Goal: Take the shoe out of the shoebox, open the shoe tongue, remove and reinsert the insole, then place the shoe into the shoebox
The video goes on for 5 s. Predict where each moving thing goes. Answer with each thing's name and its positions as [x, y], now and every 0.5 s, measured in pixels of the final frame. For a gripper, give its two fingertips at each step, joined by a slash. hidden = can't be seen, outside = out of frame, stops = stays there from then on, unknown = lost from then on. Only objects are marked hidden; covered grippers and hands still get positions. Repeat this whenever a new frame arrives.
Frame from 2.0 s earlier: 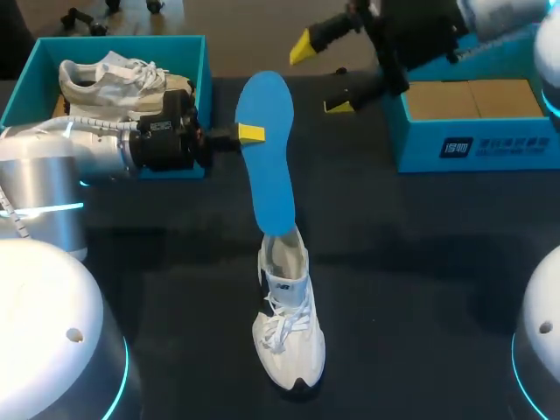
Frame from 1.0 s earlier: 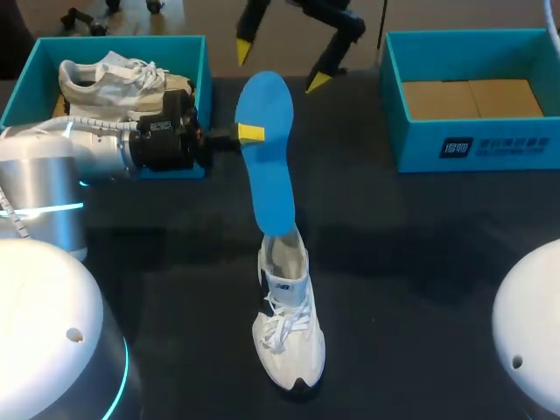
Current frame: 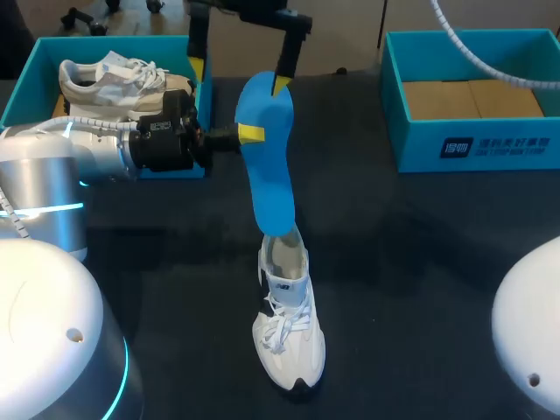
blue and black insole: [267, 149] [267, 149] [267, 149] [267, 149] [267, 149] [267, 149] [267, 149] [263, 143] [254, 130] [244, 114] [238, 111]
robot's left gripper: [264, 136]/[263, 135] [264, 136]/[263, 135] [264, 136]/[263, 135] [264, 136]/[263, 135] [264, 136]/[263, 135] [264, 136]/[263, 135] [264, 136]/[263, 135] [264, 136]/[263, 135] [255, 124]/[254, 123] [242, 115]/[241, 115] [236, 116]/[235, 118]
robot's right gripper: [204, 82]/[268, 95] [227, 82]/[289, 101] [251, 78]/[307, 106] [274, 73]/[320, 108] [287, 79]/[323, 118] [297, 86]/[322, 127] [303, 96]/[318, 136] [305, 100]/[316, 140] stops

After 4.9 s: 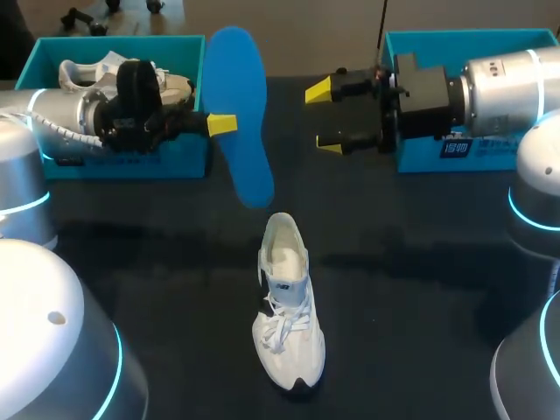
blue and black insole: [238, 111] [236, 108] [235, 118] [236, 129] [240, 136] [249, 138] [260, 139] [262, 138] [265, 137] stops
robot's left gripper: [236, 120]/[235, 121] [237, 124]/[236, 126] [237, 128]/[237, 131] [237, 130]/[237, 134] [238, 129]/[238, 132] [248, 129]/[248, 132] [259, 131]/[259, 134] [259, 131]/[259, 133] [262, 131]/[262, 133] stops
robot's right gripper: [306, 100]/[316, 140] [306, 100]/[316, 139] [306, 100]/[316, 140] [306, 100]/[316, 140] [306, 100]/[316, 140] [306, 100]/[316, 140] [299, 105]/[310, 142] [284, 119]/[294, 157] [275, 132]/[283, 156] [271, 135]/[278, 154] [269, 139]/[275, 156]

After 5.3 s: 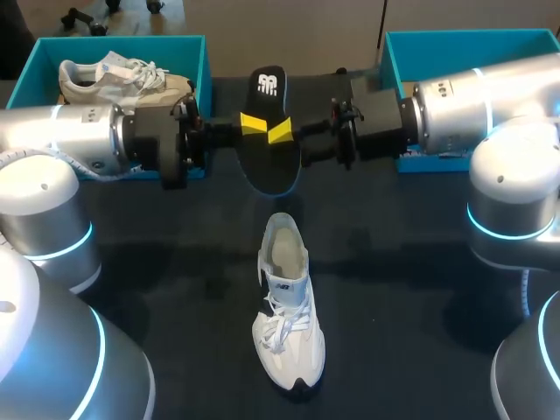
blue and black insole: [269, 136] [266, 136] [266, 136] [265, 136] [266, 136] [274, 136] [285, 133] [290, 129] [294, 129] [297, 139] [298, 145]
robot's left gripper: [265, 129]/[266, 131] [263, 128]/[263, 130] [263, 128]/[263, 131] [263, 127]/[263, 130] [263, 128]/[263, 131] [250, 122]/[248, 155] [221, 138]/[206, 183] [219, 143]/[194, 190] [217, 154]/[191, 201] [215, 167]/[195, 215] [210, 193]/[196, 239]
robot's right gripper: [269, 140]/[275, 155] [274, 144]/[277, 154] [271, 142]/[276, 156] [268, 142]/[272, 153] [268, 146]/[269, 148] [276, 147]/[276, 149] [288, 147]/[288, 148] [293, 147]/[293, 148] [296, 149]/[297, 149] [300, 161]/[301, 162] [302, 169]/[303, 169]

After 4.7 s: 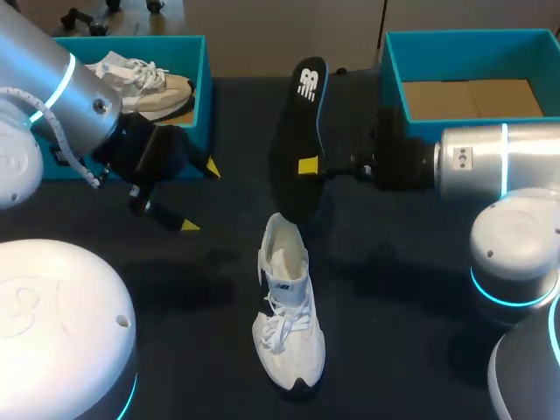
blue and black insole: [297, 144] [298, 145] [299, 146] [299, 148] [297, 152] [297, 157] [292, 162] [288, 167] [285, 173] [282, 182] [281, 186]
robot's left gripper: [214, 179]/[196, 225] [209, 199]/[196, 245] [209, 202]/[198, 248] [217, 216]/[207, 258] [221, 224]/[209, 264] [226, 230]/[213, 269] [234, 233]/[221, 271] [234, 234]/[225, 272] [236, 241]/[229, 279] stops
robot's right gripper: [299, 168]/[300, 169] [302, 171]/[303, 171] [300, 172]/[301, 172] [302, 175]/[302, 174] [297, 182]/[297, 182] [295, 187]/[295, 187] [292, 192]/[292, 191] [289, 196]/[289, 196] [286, 200]/[286, 200] [281, 208]/[281, 208] [279, 216]/[279, 216]

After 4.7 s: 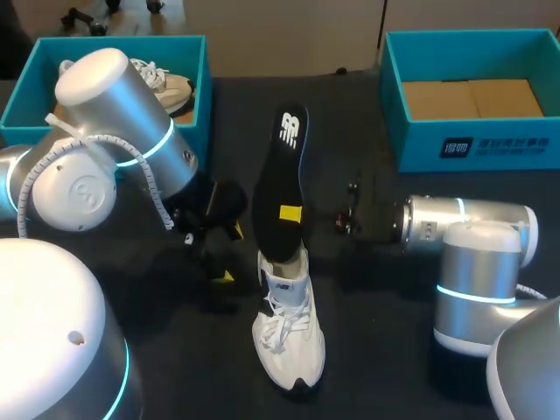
blue and black insole: [280, 186] [281, 187] [282, 188] [284, 190] [284, 193] [285, 197] [288, 200] [288, 206] [287, 211] [286, 219] [285, 225]
robot's right gripper: [280, 212]/[281, 212] [279, 218]/[279, 218] [283, 216]/[283, 216] [284, 216]/[285, 216] [285, 219]/[285, 219] [287, 222]/[287, 222] [289, 225]/[289, 225] [289, 228]/[289, 228] [288, 234]/[288, 234] [287, 245]/[287, 245] [288, 251]/[288, 251]

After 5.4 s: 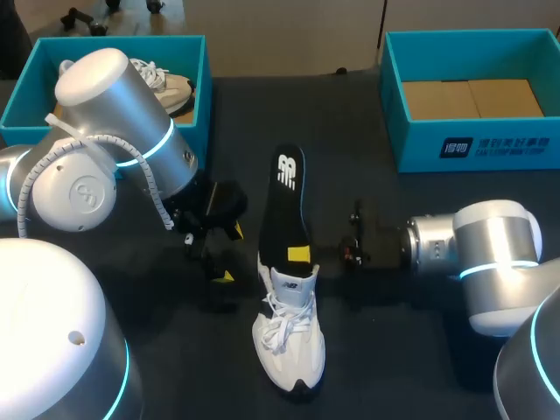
blue and black insole: [286, 229] [283, 228] [283, 226] [283, 225] [282, 229] [280, 232] [282, 241] stops
robot's right gripper: [288, 255]/[288, 255] [286, 254]/[286, 253] [283, 244]/[283, 242] [277, 230]/[277, 228] [275, 229]/[275, 229] [273, 235]/[273, 235] [277, 246]/[277, 246] [280, 255]/[281, 255] [281, 250]/[282, 249] [280, 236]/[281, 234] [278, 230]/[279, 230]

